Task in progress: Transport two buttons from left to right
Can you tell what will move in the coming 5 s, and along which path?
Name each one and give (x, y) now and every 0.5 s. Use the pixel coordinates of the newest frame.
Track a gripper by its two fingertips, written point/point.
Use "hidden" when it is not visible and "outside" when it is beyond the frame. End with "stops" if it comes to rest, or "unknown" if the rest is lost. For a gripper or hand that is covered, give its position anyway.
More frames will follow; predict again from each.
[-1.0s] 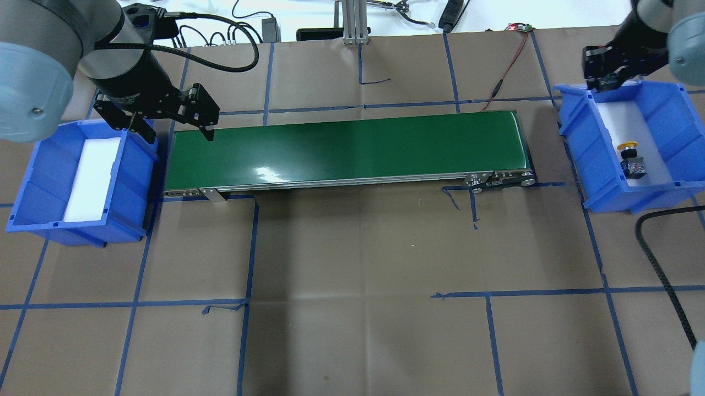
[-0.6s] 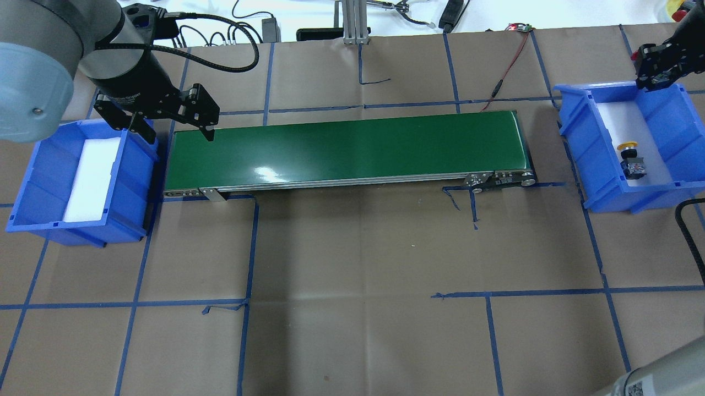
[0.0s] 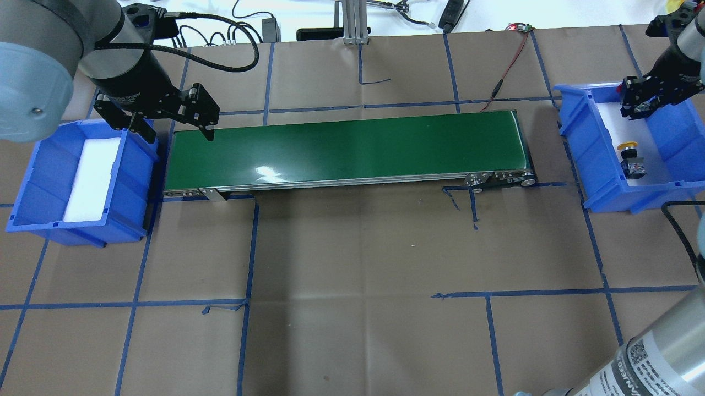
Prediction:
red-capped push button: (629, 99) (621, 108) (617, 112) stops
robot's right gripper: (627, 111)/(646, 111) (618, 120)/(637, 121) (613, 126)/(630, 127) (609, 116)/(645, 116) (615, 104)/(658, 104) (639, 55)/(691, 50) (568, 44)/(622, 42) (503, 79)/(561, 82) (494, 104)/(552, 105) (499, 118)/(558, 117) (500, 116)/(559, 115)

